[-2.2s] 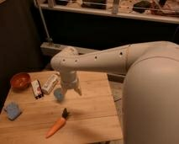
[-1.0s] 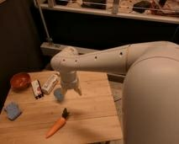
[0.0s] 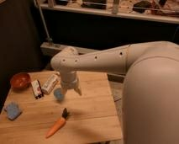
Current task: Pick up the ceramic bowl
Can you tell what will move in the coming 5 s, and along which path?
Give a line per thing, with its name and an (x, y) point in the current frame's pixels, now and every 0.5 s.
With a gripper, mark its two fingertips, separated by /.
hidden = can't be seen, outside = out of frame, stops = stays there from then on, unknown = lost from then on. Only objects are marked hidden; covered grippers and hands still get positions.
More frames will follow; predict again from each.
robot's right gripper: (63, 94)/(80, 92) (61, 92)/(78, 90) (46, 76)/(65, 73) (28, 63)/(48, 59) (12, 58)/(32, 54) (9, 56)/(28, 54) (11, 59)/(30, 59) (13, 61)/(31, 64) stops

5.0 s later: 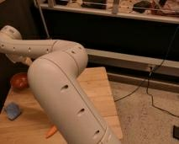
red-brown ceramic bowl: (21, 81) (21, 81) (21, 81) (21, 81) hidden (21, 81) (21, 81) (21, 81) (21, 81) (18, 82) (14, 83)
robot's right gripper: (13, 61)/(31, 64) (13, 61)/(31, 64) (7, 61)/(25, 64) (3, 65)/(22, 67) (8, 68)/(25, 70) (11, 70)/(28, 72) (13, 73)/(29, 75) (15, 76)/(31, 77) (17, 78)/(33, 79) (19, 80)/(30, 81) (23, 82)/(24, 82)

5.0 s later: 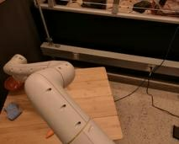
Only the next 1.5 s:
red-brown ceramic bowl: (14, 83) (12, 84) (10, 77) (9, 71)
robot's right gripper: (23, 82)/(24, 82) (21, 82)/(22, 82) (17, 73)/(18, 73) (17, 68)/(18, 68)

